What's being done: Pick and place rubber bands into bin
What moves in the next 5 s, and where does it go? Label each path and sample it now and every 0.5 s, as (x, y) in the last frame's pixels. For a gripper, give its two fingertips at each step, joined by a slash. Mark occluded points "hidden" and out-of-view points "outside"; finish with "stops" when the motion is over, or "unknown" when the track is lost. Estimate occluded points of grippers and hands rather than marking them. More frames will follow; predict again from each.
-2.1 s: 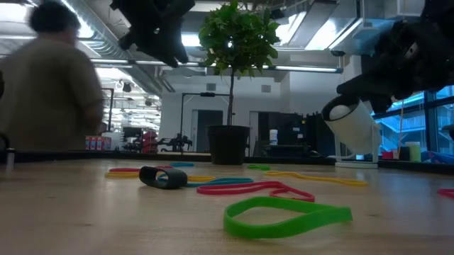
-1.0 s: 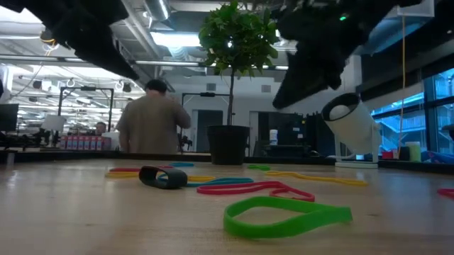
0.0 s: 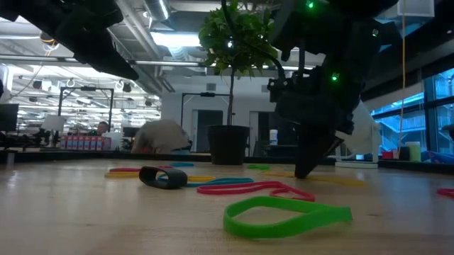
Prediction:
yellow rubber band: (314, 178) (247, 101) (155, 60) (169, 38) (174, 70) (148, 85) (103, 80) hidden hidden hidden hidden
robot's left gripper: (138, 78)/(137, 77) (158, 73)/(157, 69) (191, 41)/(188, 24) (195, 49)/(195, 41) (193, 44)/(193, 43) (175, 71)/(175, 71) (88, 54)/(88, 53) outside outside outside outside
robot's right gripper: (302, 188)/(302, 188) (225, 107)/(225, 107) (183, 18)/(183, 18) (181, 11)/(182, 11) (181, 11)/(182, 12) (221, 52)/(229, 55) (288, 129)/(294, 127) (310, 139)/(313, 139) (309, 139)/(311, 138) (305, 137)/(307, 137) (301, 129)/(301, 130)

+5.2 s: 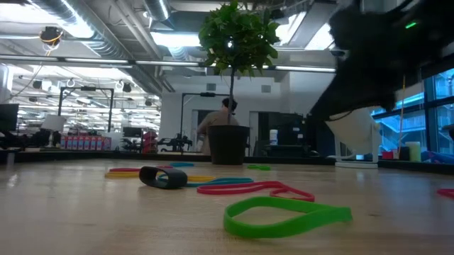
yellow rubber band: (160, 176) (160, 176) (160, 176) (160, 176) (160, 165) (147, 128) (128, 86) hidden hidden hidden hidden
robot's left gripper: outside (32, 33)/(18, 21) (187, 100)/(176, 92) (164, 168)/(158, 174) (151, 184)/(151, 184) (151, 110)/(151, 110) (75, 40)/(75, 40) outside outside outside (23, 68)/(18, 59)
robot's right gripper: (312, 121)/(312, 121) (376, 126)/(376, 126) (383, 127)/(383, 128) (402, 178)/(401, 178) (365, 173)/(364, 173) (383, 152)/(383, 152) (383, 110)/(383, 110) (386, 125)/(386, 125) (386, 123)/(386, 123) (386, 123)/(386, 123) (377, 115)/(377, 115)

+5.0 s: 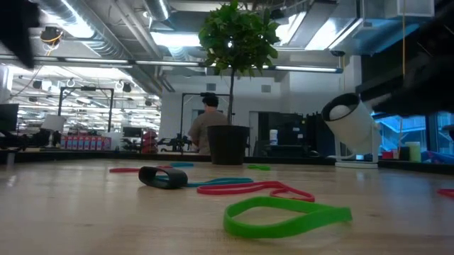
red rubber band: (448, 193) (448, 193) (448, 193) (448, 193) (448, 193) (448, 193) (423, 167) (227, 60) hidden hidden hidden
robot's left gripper: (23, 68)/(18, 59) (130, 92)/(128, 92) (152, 71)/(152, 70) (146, 28)/(146, 28) (106, 47)/(106, 46) (94, 37)/(94, 37) (96, 37)/(96, 37) (92, 23)/(92, 23) outside (173, 3)/outside (181, 6)/outside
robot's right gripper: (377, 115)/(377, 115) (281, 84)/(281, 85) (280, 53)/(280, 53) (382, 72)/(382, 72) outside outside (424, 139)/(425, 139) (244, 13)/(244, 13) outside (168, 5)/(168, 5) (176, 9)/(176, 9)

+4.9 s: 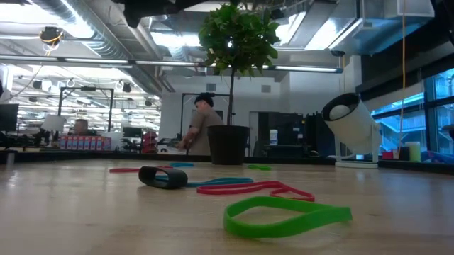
red rubber band: hidden (150, 14) (157, 57) hidden hidden hidden hidden hidden hidden hidden hidden
robot's left gripper: (180, 9)/outside (176, 19)/(177, 6) (163, 17)/(163, 17) outside outside outside outside outside (112, 59)/(113, 56) (141, 80)/(141, 80) (131, 67)/(131, 67)
robot's right gripper: (176, 8)/(176, 8) outside (177, 4)/(180, 7) (256, 48)/(261, 51) (297, 98)/(297, 98) (335, 94)/(336, 95) (333, 96)/(333, 97) (331, 94)/(331, 95) (313, 78)/(313, 78) (283, 56)/(283, 57) (206, 78)/(208, 79)

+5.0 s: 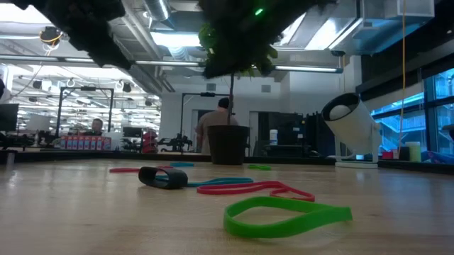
blue rubber band: (182, 164) (182, 164) (197, 158) (222, 147) (272, 111) (273, 87) (246, 70) (230, 44) (217, 24) (212, 25) (201, 25)
robot's left gripper: (131, 67)/(131, 67) (117, 62)/(117, 62) (116, 61)/(116, 61) (120, 43)/(120, 42) (157, 44)/(156, 44) (195, 43)/(195, 38) (214, 23)/(214, 4) (214, 20)/outside (210, 17)/(209, 9) (211, 18)/(211, 18) (209, 22)/(209, 21)
robot's right gripper: (206, 78)/(208, 79) (164, 125)/(175, 128) (174, 175)/(185, 174) (204, 153)/(205, 153) (275, 97)/(275, 97) (262, 73)/(262, 73) (229, 48)/(229, 48) (210, 4)/(210, 4) (210, 4)/(210, 4) (210, 4)/(210, 5) outside/(245, 13)

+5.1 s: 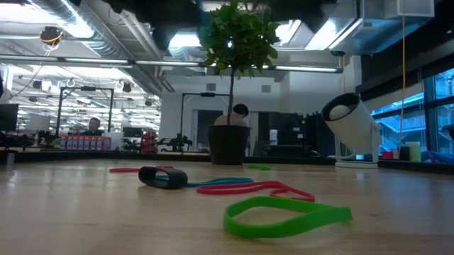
green rubber band: (259, 167) (259, 167) (259, 167) (259, 167) (259, 167) (259, 167) (259, 167) (259, 167) (262, 160) (269, 141) (277, 122)
robot's left gripper: (208, 20)/(208, 20) outside outside outside outside outside (125, 53)/(126, 46) (155, 95)/(155, 95) (142, 82)/(142, 82) (142, 82)/(141, 82) (156, 59)/(156, 59)
robot's right gripper: (266, 9)/(266, 22) (352, 61)/(350, 66) (363, 83)/(362, 87) (362, 81)/(360, 85) (356, 71)/(354, 76) (354, 68)/(352, 72) (332, 42)/(331, 47) (264, 54)/(264, 55) (253, 135)/(260, 135) (255, 175)/(265, 175) (279, 129)/(279, 129)

